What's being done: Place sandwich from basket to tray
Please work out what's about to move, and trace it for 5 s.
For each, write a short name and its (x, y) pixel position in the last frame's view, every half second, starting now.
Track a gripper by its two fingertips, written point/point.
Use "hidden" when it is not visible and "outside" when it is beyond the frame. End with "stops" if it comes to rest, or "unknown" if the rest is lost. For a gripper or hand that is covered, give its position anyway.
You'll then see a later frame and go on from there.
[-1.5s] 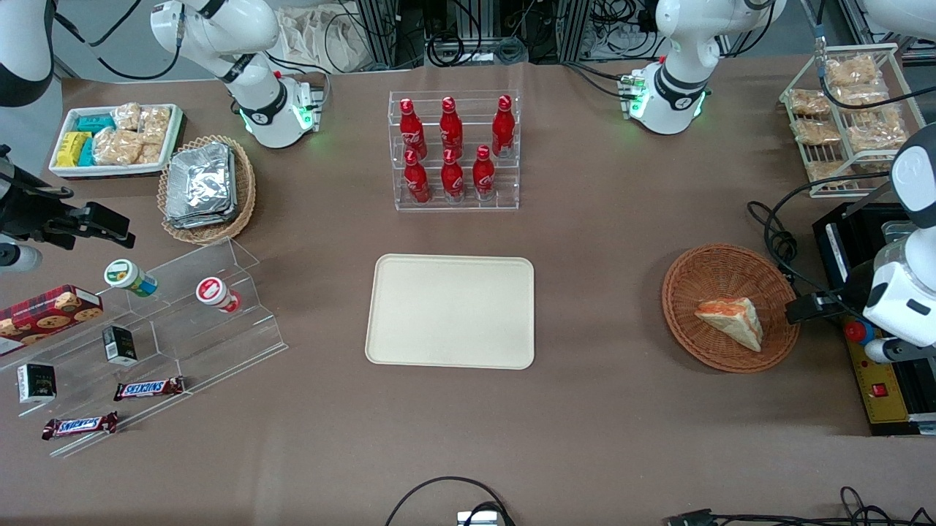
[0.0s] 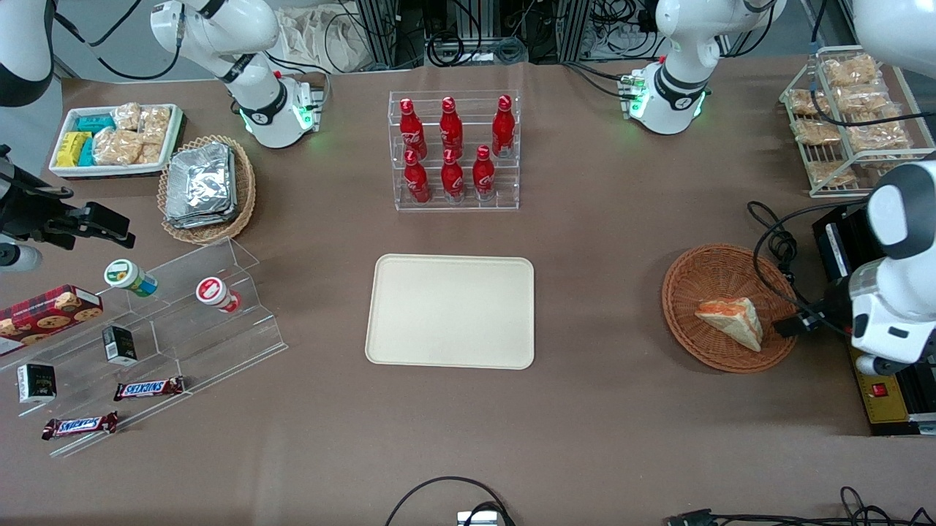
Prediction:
wrapped triangular sandwich: (733, 320) (733, 320) (733, 320) (733, 320) (733, 320) (739, 332) (727, 342) (676, 340) (611, 335) (568, 332) (530, 329)
gripper: (778, 327)/(820, 305) (755, 325)/(789, 298) (731, 322)/(759, 292) (724, 329)/(747, 297) (726, 326)/(738, 305) (739, 332)/(744, 321) (730, 336)/(735, 328) (673, 329)/(680, 323) (603, 320)/(612, 316) (571, 316)/(580, 314) (527, 307)/(536, 306)

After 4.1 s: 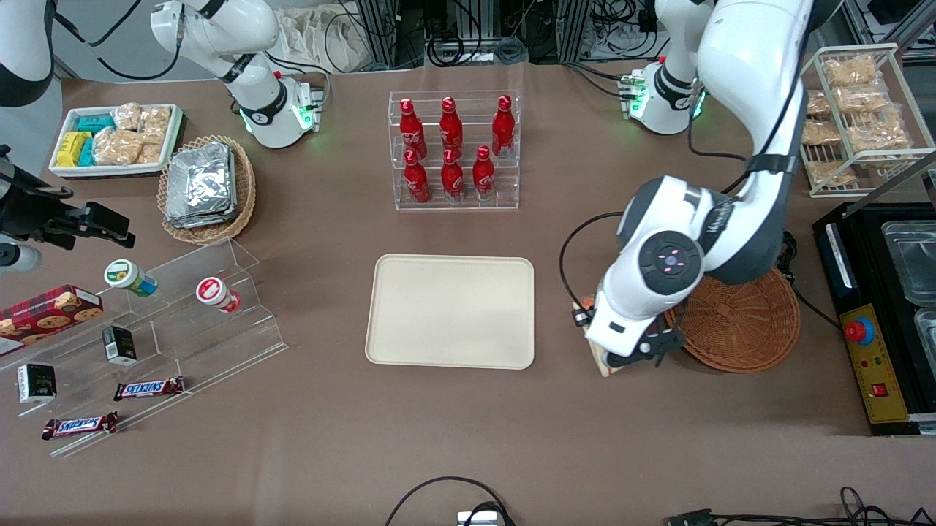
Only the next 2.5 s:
wrapped triangular sandwich: (601, 335) (562, 332) (524, 329) (504, 324) stops
gripper: (597, 319)/(606, 316) (567, 316)/(576, 314) (521, 304)/(529, 303) (502, 304)/(509, 304) (500, 302)/(531, 299) (561, 291)/(607, 281)

